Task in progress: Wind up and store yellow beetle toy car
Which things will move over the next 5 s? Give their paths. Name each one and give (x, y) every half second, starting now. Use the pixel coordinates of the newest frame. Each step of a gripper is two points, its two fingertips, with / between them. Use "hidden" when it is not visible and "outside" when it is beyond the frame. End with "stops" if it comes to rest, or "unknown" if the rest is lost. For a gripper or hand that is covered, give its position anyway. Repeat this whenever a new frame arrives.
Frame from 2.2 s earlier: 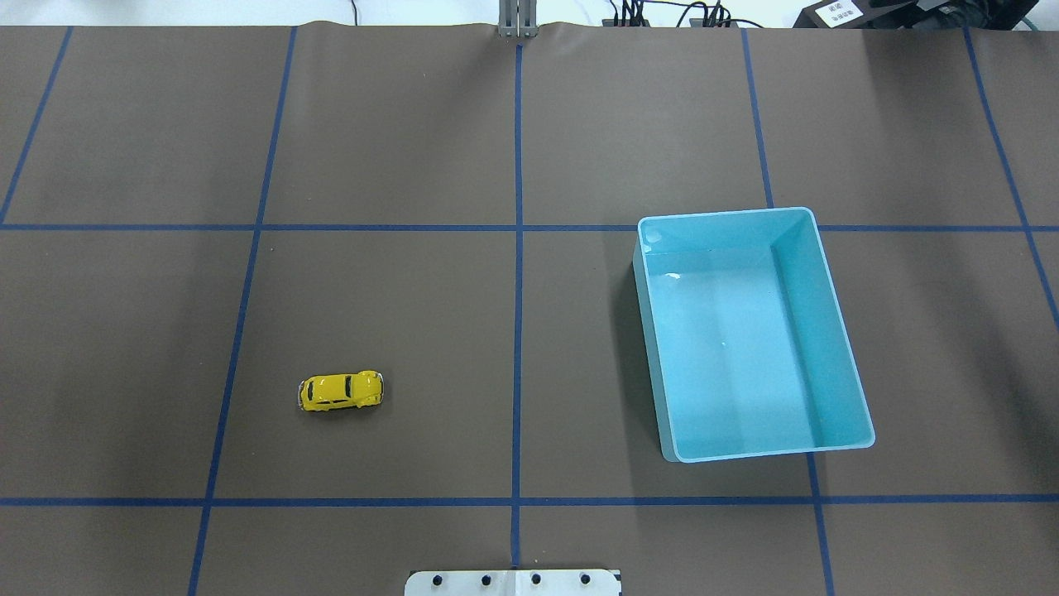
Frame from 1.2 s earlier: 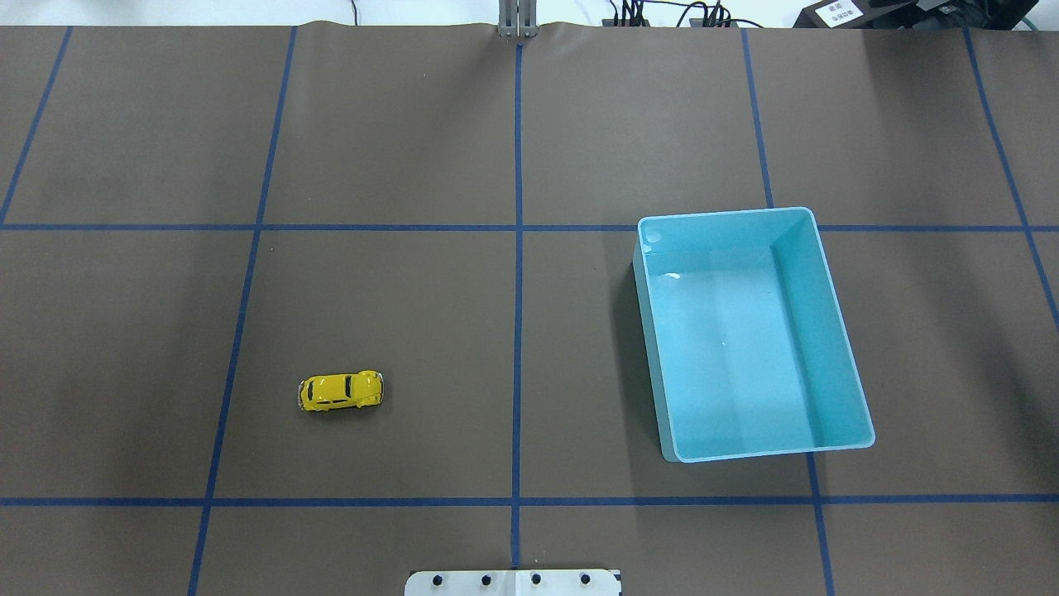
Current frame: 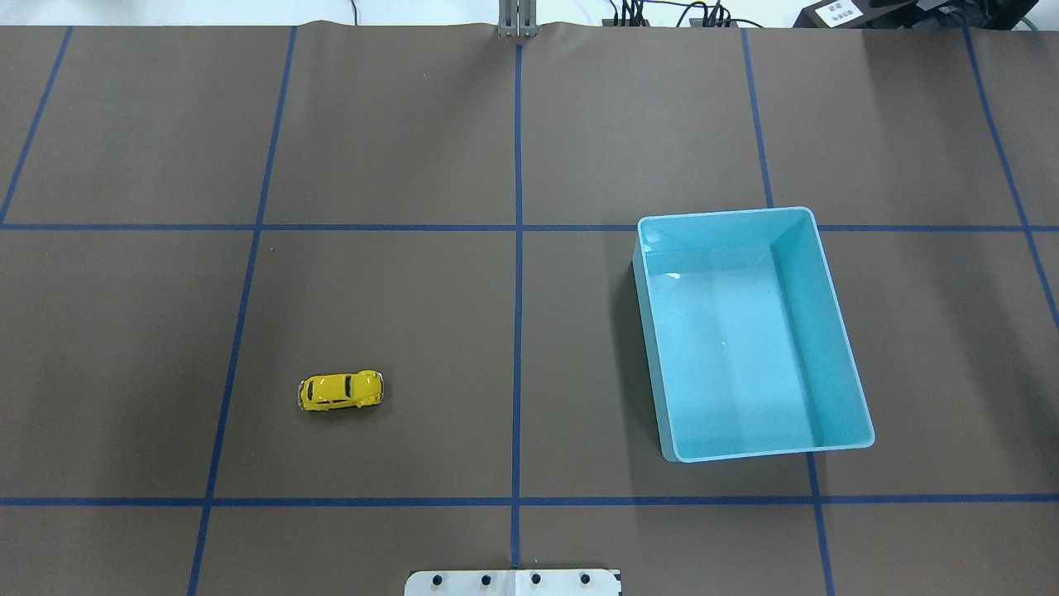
robot's left gripper: outside outside outside/(4, 214) (180, 225)/(209, 289) (322, 323)/(329, 396) (364, 354)/(364, 424) (364, 357)/(364, 423) (354, 352)/(355, 416) (354, 347)/(356, 408) (358, 350)/(360, 410) (361, 359)/(363, 418)

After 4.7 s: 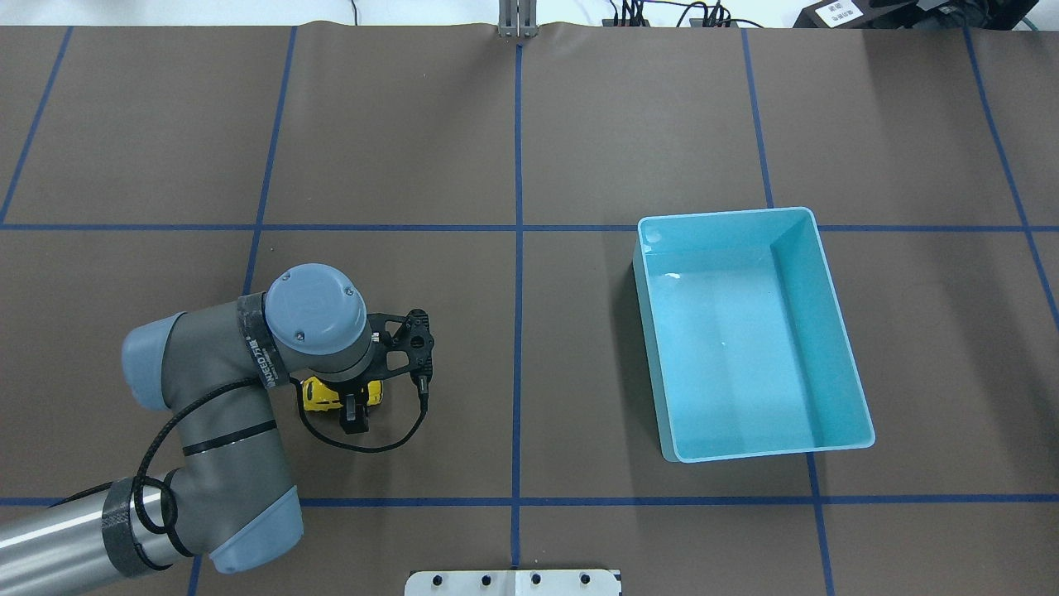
yellow beetle toy car: (341, 391) (341, 391) (341, 391) (341, 391) (341, 391) (341, 391) (342, 390) (344, 388) (353, 387) (362, 387) (367, 387)
robot's left gripper: (359, 352)/(361, 412) (361, 360)/(363, 419) (359, 362)/(361, 421) (361, 363)/(363, 422) (364, 363)/(366, 422) (365, 364)/(367, 421) (368, 376)/(369, 409) (371, 369)/(372, 403) (383, 367)/(383, 402) (389, 368)/(389, 404) (397, 368)/(396, 404)

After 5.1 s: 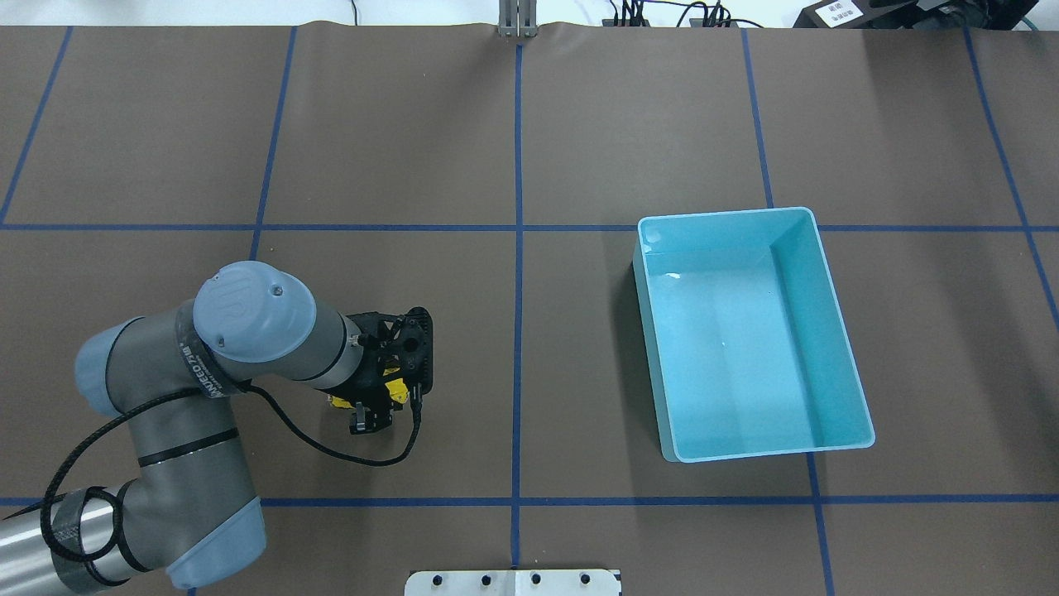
yellow beetle toy car: (367, 387) (357, 389) (349, 391) (346, 393) (342, 396) (336, 401) (324, 407) (311, 412) (299, 414) (293, 415) (287, 417)
robot's left gripper: (396, 369)/(396, 404) (384, 373)/(382, 408) (378, 375)/(376, 410) (374, 375)/(373, 409) (369, 379)/(367, 413) (364, 382)/(362, 417) (354, 388)/(353, 423) (343, 392)/(341, 426) (330, 395)/(327, 430) (324, 397)/(322, 432) (316, 399)/(314, 433)

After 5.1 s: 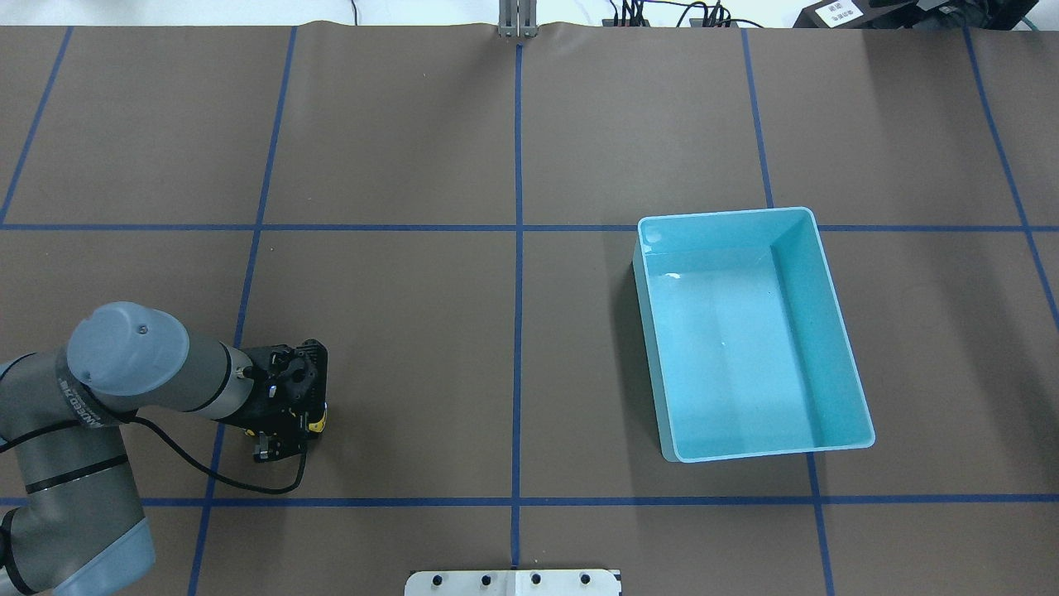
yellow beetle toy car: (286, 417) (281, 419) (271, 421) (266, 422) (260, 423) (283, 423) (368, 419) (422, 417) stops
robot's left gripper: (316, 399)/(313, 433) (311, 400)/(309, 434) (300, 403)/(298, 437) (291, 406)/(289, 440) (287, 407)/(285, 441) (285, 394)/(282, 448) (281, 387)/(277, 451) (272, 384)/(268, 449) (246, 378)/(243, 443) (215, 360)/(214, 424) (157, 318)/(166, 380)

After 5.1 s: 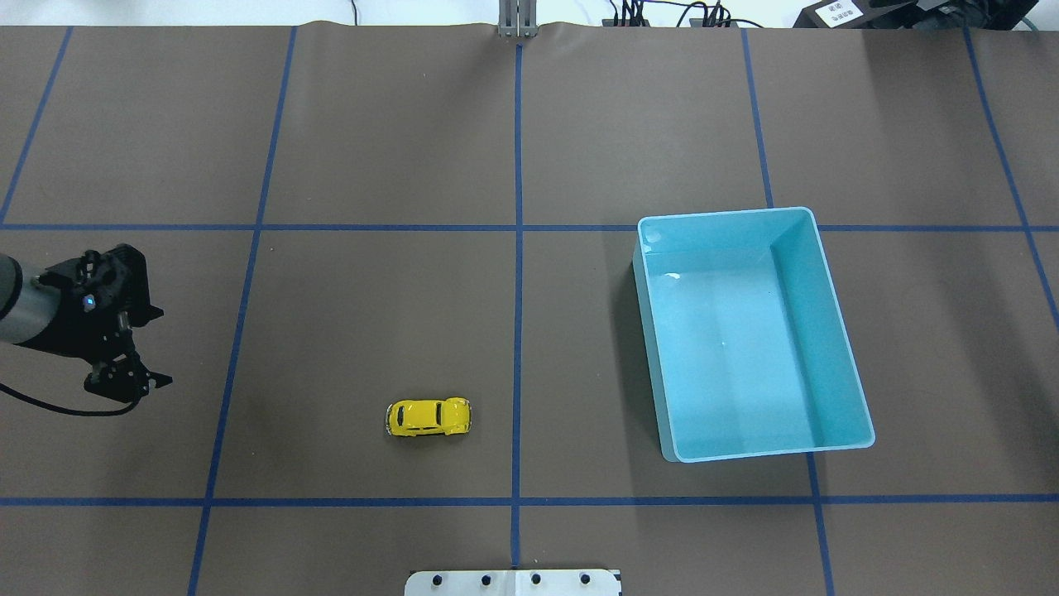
robot's left gripper: (147, 311)/(159, 372) (47, 247)/(85, 294) outside outside outside outside outside stops
robot's right gripper: outside outside (974, 174)/(1038, 160) (837, 186)/(894, 155) (745, 221)/(795, 182) (657, 271)/(703, 224) (578, 361)/(611, 307) (489, 444)/(518, 376) (457, 458)/(473, 392) (433, 453)/(447, 388) (431, 456)/(444, 392)

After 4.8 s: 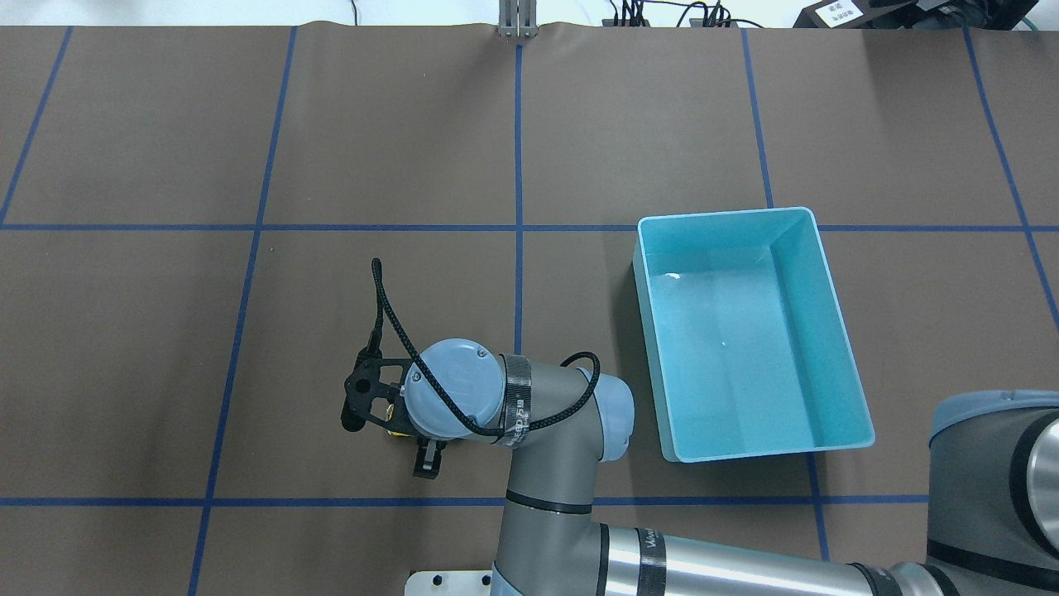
yellow beetle toy car: (429, 417) (429, 417) (426, 416) (456, 407) (598, 372) (713, 352) (744, 357) (746, 357) (743, 358) stops
robot's right gripper: (429, 451)/(444, 387) (432, 457)/(445, 397) (428, 442)/(435, 409) (463, 426)/(470, 392) (618, 373)/(626, 335) (732, 373)/(732, 336) (768, 373)/(766, 339) (759, 374)/(757, 343) (756, 374)/(755, 344) (756, 377)/(754, 342) (768, 374)/(765, 312)

